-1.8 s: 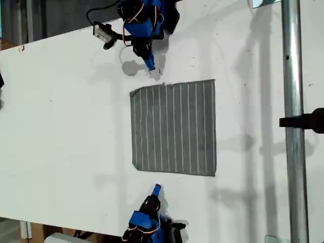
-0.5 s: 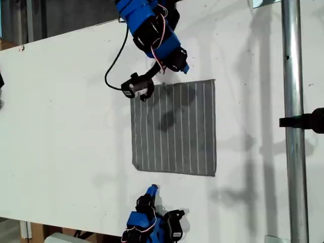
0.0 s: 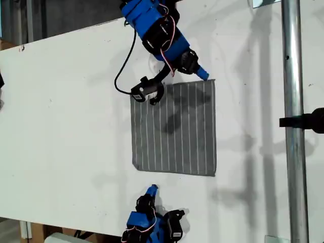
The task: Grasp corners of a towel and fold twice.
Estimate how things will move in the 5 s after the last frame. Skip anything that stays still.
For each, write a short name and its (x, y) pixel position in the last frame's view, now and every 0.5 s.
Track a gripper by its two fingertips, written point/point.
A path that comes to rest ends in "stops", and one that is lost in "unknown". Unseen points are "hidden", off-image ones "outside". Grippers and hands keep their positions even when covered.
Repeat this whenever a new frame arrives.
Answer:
robot's left gripper: (155, 186)/(155, 186) (155, 186)/(155, 186) (155, 186)/(155, 186) (155, 186)/(155, 186) (155, 186)/(155, 185) (159, 184)/(159, 184) (185, 173)/(185, 173) (187, 175)/(203, 168) (198, 168)/(211, 159) (205, 170)/(209, 167) (203, 170)/(204, 170)
robot's right gripper: (194, 74)/(186, 70) (194, 77)/(178, 67) (198, 80)/(184, 70) (199, 88)/(190, 80) (200, 90)/(199, 90) (198, 90)/(198, 90) (198, 90)/(198, 90) (198, 90)/(198, 90) (198, 90)/(197, 90) (198, 90)/(197, 90) (200, 88)/(200, 88)

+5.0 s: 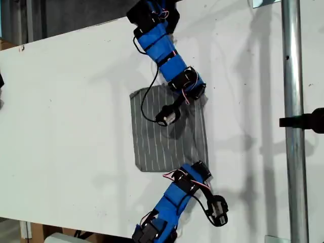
gray striped towel: (170, 129) (164, 127) (159, 126) (153, 125) (152, 126) (156, 126) (157, 125) (156, 125) (156, 125) (157, 121) (157, 116)
robot's left gripper: (203, 170)/(204, 170) (200, 171)/(200, 170) (157, 159)/(157, 159) (134, 161)/(134, 161) (152, 168)/(152, 168) (162, 168)/(163, 166) (153, 177)/(159, 166) (159, 186)/(163, 181) (161, 184)/(161, 183) stops
robot's right gripper: (200, 88)/(200, 88) (206, 89)/(206, 89) (153, 94)/(153, 93) (128, 90)/(128, 90) (153, 88)/(153, 87) (164, 82)/(163, 81) (150, 70)/(142, 58) (152, 61)/(152, 47) (153, 65)/(154, 48) (154, 84)/(154, 67) (153, 93)/(153, 92)

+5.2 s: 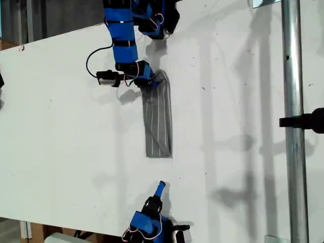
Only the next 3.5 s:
gray striped towel: (157, 114) (165, 85) (164, 103) (164, 105) (165, 107) stops
robot's right gripper: (155, 82)/(155, 81) (159, 53)/(159, 53) (154, 97)/(154, 96) (163, 114)/(163, 113) (145, 116)/(144, 110) (152, 67)/(152, 67) (154, 64)/(154, 63) (153, 63)/(153, 62)

